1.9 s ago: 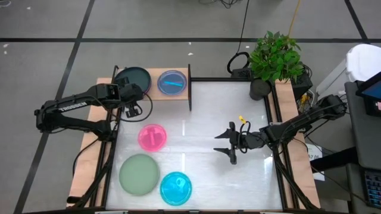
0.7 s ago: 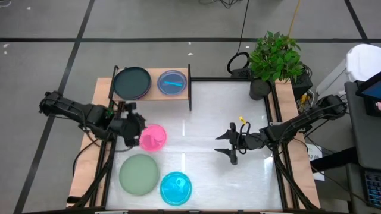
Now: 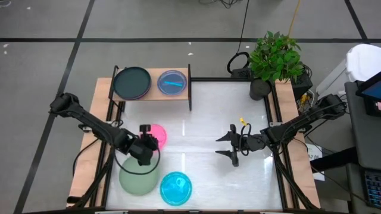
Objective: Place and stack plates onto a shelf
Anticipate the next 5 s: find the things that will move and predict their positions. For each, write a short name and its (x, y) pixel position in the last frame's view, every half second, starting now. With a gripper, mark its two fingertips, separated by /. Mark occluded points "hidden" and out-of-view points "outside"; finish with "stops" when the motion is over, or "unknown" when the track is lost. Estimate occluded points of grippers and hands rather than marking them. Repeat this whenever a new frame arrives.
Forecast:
pink translucent plate: (152, 137) (152, 137) (152, 137) (152, 137) (150, 136) (147, 134) (149, 133) (156, 127) (162, 111) (167, 95) (171, 84)
robot's left gripper: (156, 141)/(156, 146) (147, 139)/(146, 145) (140, 143)/(139, 148) (141, 142)/(139, 147) (140, 144)/(139, 147) (141, 146)/(141, 146) (142, 144)/(142, 145) (151, 145)/(151, 146) (164, 130)/(163, 130) (165, 106)/(165, 106) (166, 95)/(166, 95)

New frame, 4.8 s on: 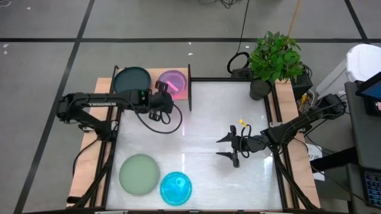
robot's left gripper: (166, 98)/(166, 99) (165, 92)/(165, 92) (167, 89)/(167, 93) (167, 101)/(168, 106) (166, 134)/(166, 139) (164, 160)/(164, 166) (161, 166)/(161, 171) (162, 163)/(162, 169) (164, 160)/(163, 165) stops
robot's right gripper: (216, 153)/(215, 143) (216, 153)/(215, 143) (216, 153)/(215, 143) (217, 156)/(216, 146) (210, 163)/(209, 152) (202, 189)/(198, 180) (197, 198)/(194, 192) (195, 192)/(191, 188) (191, 191)/(187, 187) (190, 186)/(188, 184) (191, 185)/(189, 184)

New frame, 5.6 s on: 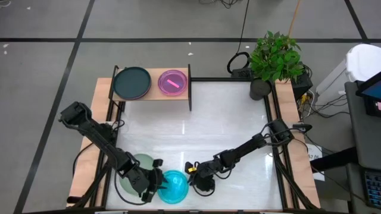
blue translucent plate: (173, 187) (173, 187) (173, 187) (173, 186) (174, 185) (175, 182) (175, 181) (177, 181) stops
robot's left gripper: (168, 183)/(166, 188) (169, 187)/(168, 189) (171, 183)/(171, 184) (173, 179)/(173, 181) (178, 175)/(178, 176) (182, 172)/(182, 174) (173, 177)/(173, 178) (178, 173)/(178, 175) (174, 177)/(174, 178) (176, 173)/(176, 175) (179, 174)/(179, 176)
robot's right gripper: (189, 184)/(187, 182) (189, 181)/(187, 179) (192, 181)/(190, 178) (195, 182)/(193, 180) (198, 184)/(197, 182) (198, 182)/(197, 179) (198, 182)/(196, 180) (198, 182)/(196, 179) (197, 183)/(194, 179) (195, 181)/(192, 178) (195, 181)/(192, 179)

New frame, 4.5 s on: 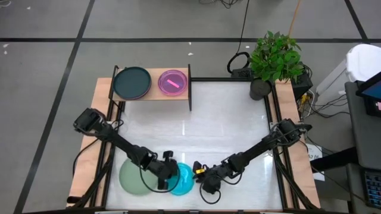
blue translucent plate: (178, 179) (178, 179) (178, 177) (179, 171) (181, 163) (185, 148) (189, 129) (186, 110) (180, 97) (174, 89) (168, 80)
robot's left gripper: (176, 173)/(176, 175) (179, 174)/(179, 176) (177, 173)/(176, 175) (174, 172)/(174, 174) (172, 174)/(172, 175) (165, 155)/(165, 157) (161, 138)/(161, 140) (160, 148)/(159, 150) (160, 148)/(160, 150) (161, 146)/(161, 147) (161, 145)/(161, 146)
robot's right gripper: (195, 181)/(192, 178) (195, 181)/(192, 179) (194, 179)/(192, 178) (193, 178)/(193, 178) (193, 174)/(193, 174) (195, 160)/(195, 160) (199, 142)/(199, 142) (194, 125)/(194, 125) (188, 106)/(188, 106) (182, 93)/(182, 93) (173, 93)/(173, 93)

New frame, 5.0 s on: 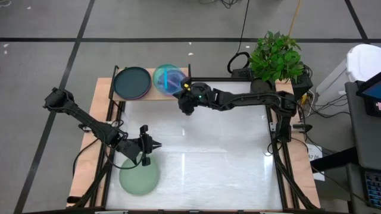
light green plate: (139, 174) (139, 174) (139, 174) (139, 174) (139, 174) (139, 174) (139, 174) (139, 174) (147, 171) (161, 163) (161, 141)
robot's left gripper: (161, 145)/(161, 146) (161, 145)/(161, 146) (161, 145)/(161, 146) (160, 145)/(160, 146) (156, 156)/(156, 157) (147, 154)/(146, 160) (139, 149)/(139, 156) (138, 153)/(138, 154) (145, 153)/(145, 153) (158, 142)/(158, 142) (161, 130)/(161, 130)
robot's right gripper: (173, 93)/(173, 93) (173, 94)/(173, 94) (174, 93)/(174, 93) (174, 94)/(174, 90) (178, 113)/(178, 108) (192, 141)/(191, 137) (200, 141)/(199, 137) (198, 141)/(197, 137) (198, 142)/(197, 138) (199, 143)/(198, 139) (205, 144)/(204, 139)

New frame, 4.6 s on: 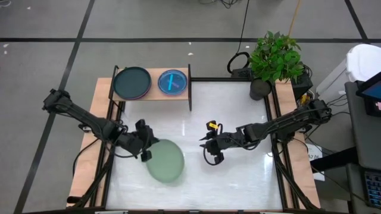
light green plate: (164, 160) (160, 136) (155, 111) (151, 86) (141, 79) (136, 73) (135, 69) (131, 72) (128, 80) (131, 81) (131, 81)
robot's left gripper: (159, 140)/(159, 141) (160, 123)/(161, 123) (151, 91)/(151, 91) (132, 74)/(132, 74) (117, 66)/(117, 66) (115, 64)/(115, 64) (114, 68)/(115, 68) (111, 70)/(111, 70) (106, 71)/(109, 71) (117, 76)/(120, 77) (148, 100)/(149, 102)
robot's right gripper: (200, 145)/(199, 140) (206, 144)/(205, 140) (207, 147)/(207, 142) (208, 147)/(207, 142) (208, 146)/(207, 142) (208, 146)/(207, 142) (208, 146)/(207, 142) (209, 146)/(208, 142) (209, 146)/(208, 142) (209, 146)/(208, 142) (206, 142)/(206, 139)

